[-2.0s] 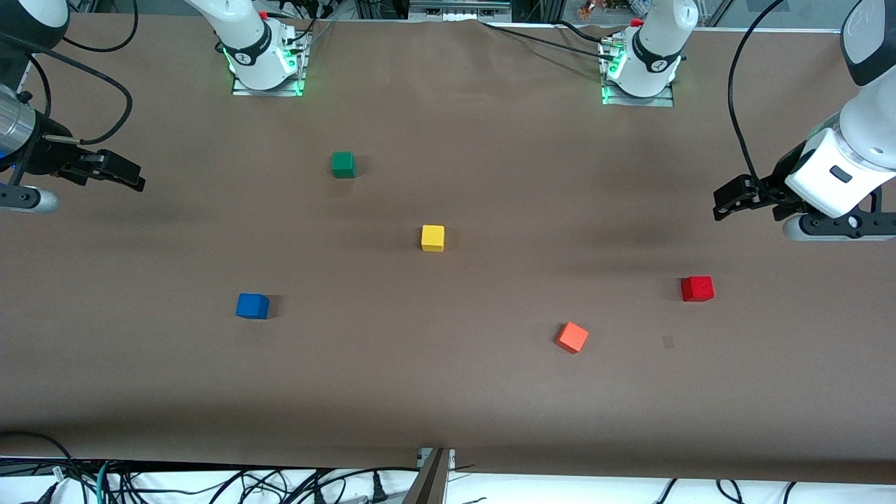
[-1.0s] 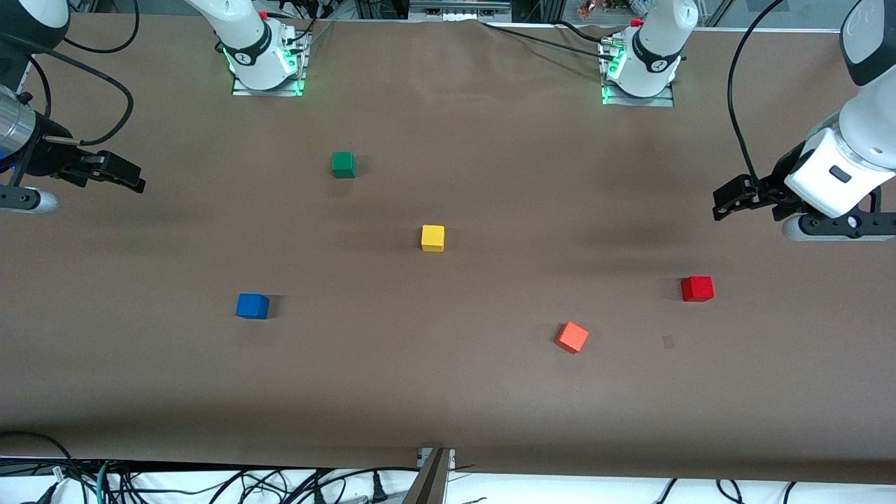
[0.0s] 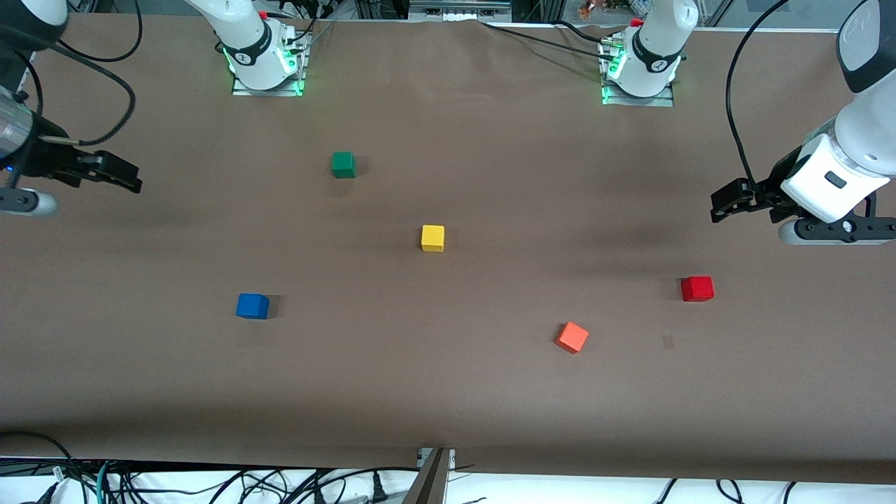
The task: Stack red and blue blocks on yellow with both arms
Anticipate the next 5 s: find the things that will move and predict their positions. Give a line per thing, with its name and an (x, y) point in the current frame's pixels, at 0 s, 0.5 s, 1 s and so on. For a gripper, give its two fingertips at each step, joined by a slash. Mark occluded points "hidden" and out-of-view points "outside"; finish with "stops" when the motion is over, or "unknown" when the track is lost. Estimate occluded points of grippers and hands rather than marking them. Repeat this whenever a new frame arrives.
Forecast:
red block: (697, 288) (697, 288) (697, 288) (697, 288) (697, 289) (696, 290) (688, 294) (604, 281) (501, 252) (465, 239) (435, 228)
robot's left gripper: (714, 217)/(769, 217) (713, 227)/(765, 226) (713, 266)/(757, 264) (693, 294)/(733, 292) (683, 291)/(720, 291) (679, 287)/(711, 288) (687, 293)/(709, 294) (595, 280)/(619, 280) (476, 242)/(500, 242) (430, 228)/(453, 228) (425, 224)/(447, 224)
robot's right gripper: (82, 182)/(137, 188) (107, 192)/(163, 190) (97, 192)/(154, 191) stops

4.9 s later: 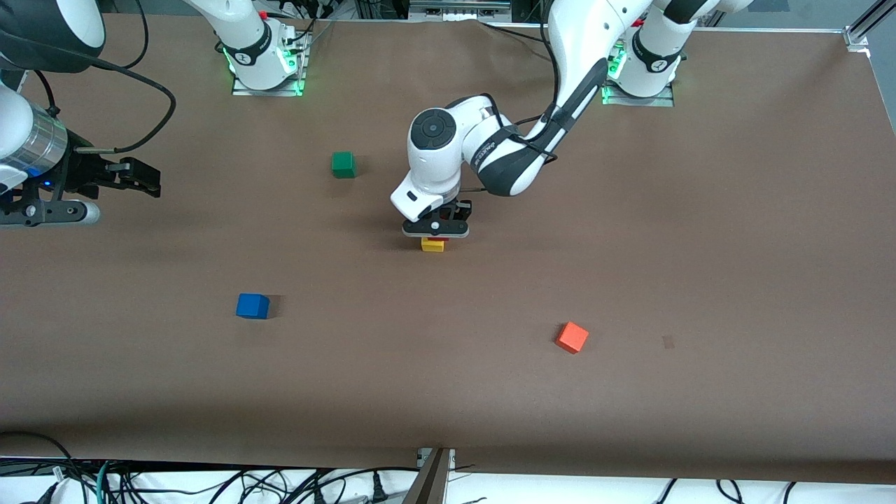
robot's left gripper: (426, 223)/(448, 224) (421, 224)/(443, 224) (419, 223)/(441, 223) (420, 226)/(442, 227) (416, 227)/(444, 228) (419, 230)/(459, 228) (461, 268)/(505, 261) (527, 280)/(577, 274) (618, 290)/(672, 282) (710, 265)/(767, 253) (743, 221)/(802, 214)

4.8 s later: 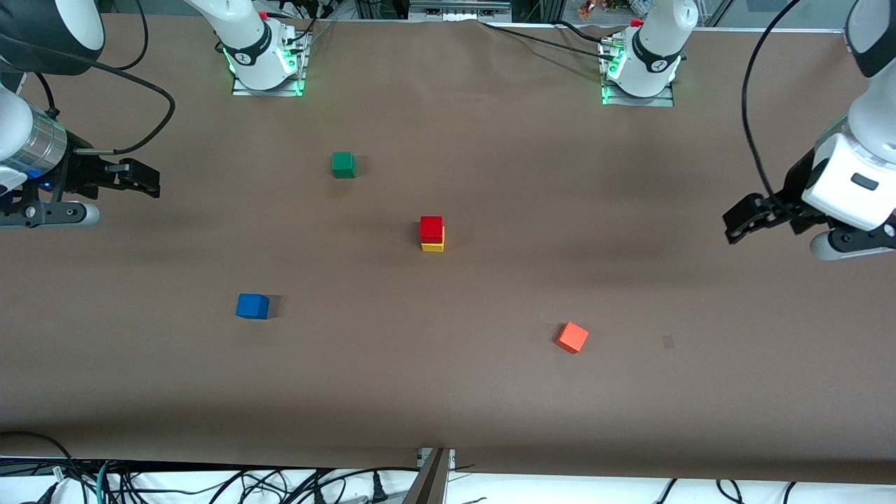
robot's left gripper: (730, 237)/(791, 228) (751, 206)/(808, 202) (760, 193)/(815, 188) (757, 195)/(811, 190) stops
robot's right gripper: (99, 194)/(155, 193) (102, 195)/(158, 194) (99, 196)/(155, 195) (92, 196)/(148, 196) (114, 209)/(167, 209) (138, 216)/(188, 216) (162, 262)/(207, 263) (192, 297)/(231, 300) (215, 306)/(250, 312) (231, 312)/(267, 312) (231, 307)/(266, 305)

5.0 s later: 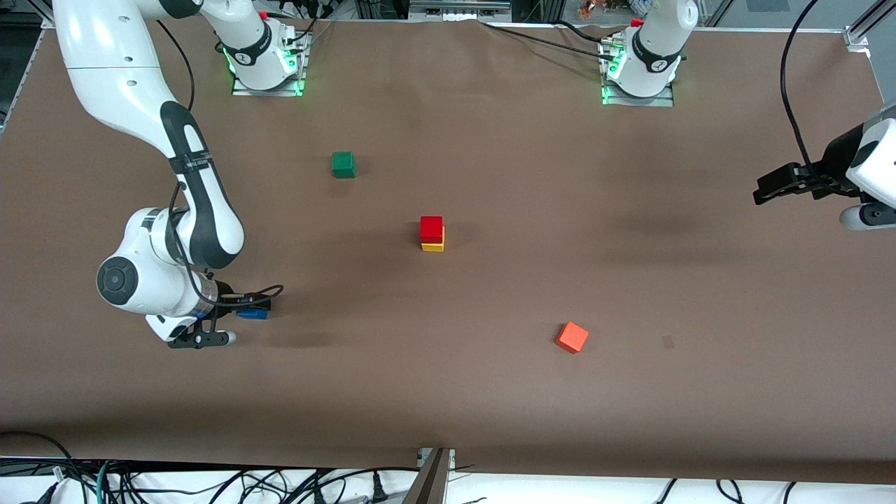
blue block: (252, 305) (252, 305) (252, 307) (265, 303) (311, 282) (378, 250) (409, 226) (419, 205) (429, 210) (432, 216) (433, 217)
robot's right gripper: (231, 307)/(266, 305) (233, 306)/(266, 304) (239, 306)/(260, 306) (248, 304)/(269, 305) (294, 281)/(316, 284) (374, 241)/(398, 244) (395, 219)/(419, 221) (405, 199)/(429, 199) (416, 207)/(439, 206) (418, 213)/(441, 212) (419, 217)/(442, 216)

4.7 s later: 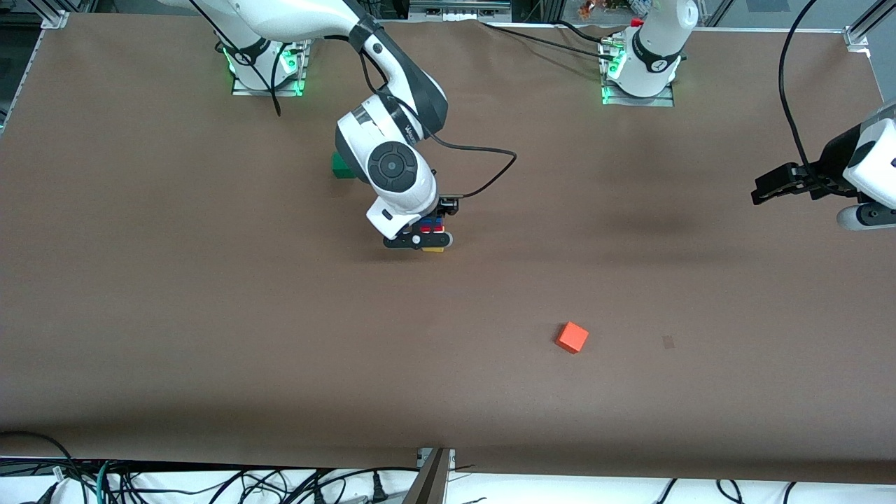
robot's right gripper: (418, 213)/(440, 213) (419, 218)/(442, 217) (418, 219)/(441, 218) (418, 218)/(441, 218) (412, 214)/(449, 213) (396, 214)/(438, 214) (321, 238)/(365, 247) (233, 225)/(280, 239) (176, 210)/(225, 223) (144, 214)/(191, 229) (122, 209)/(167, 226)

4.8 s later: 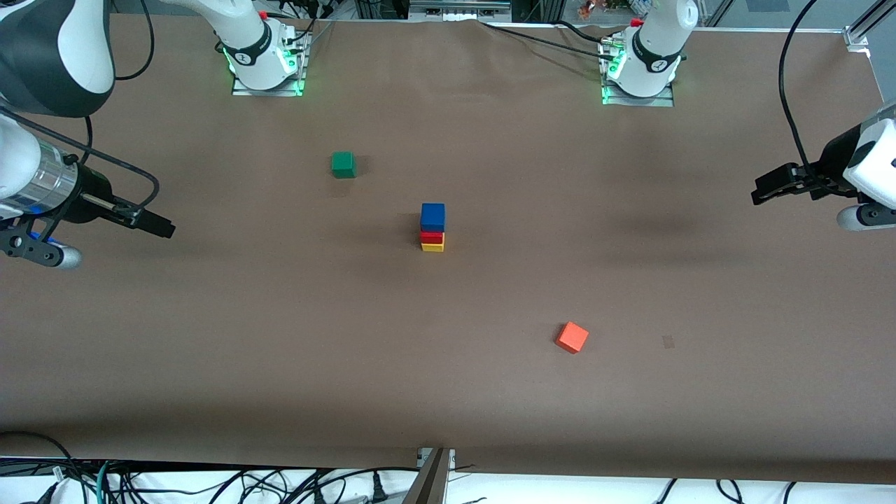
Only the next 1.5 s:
robot's right gripper: (123, 214)/(169, 231) (116, 189)/(163, 201) (106, 147)/(157, 155) (107, 144)/(159, 150)

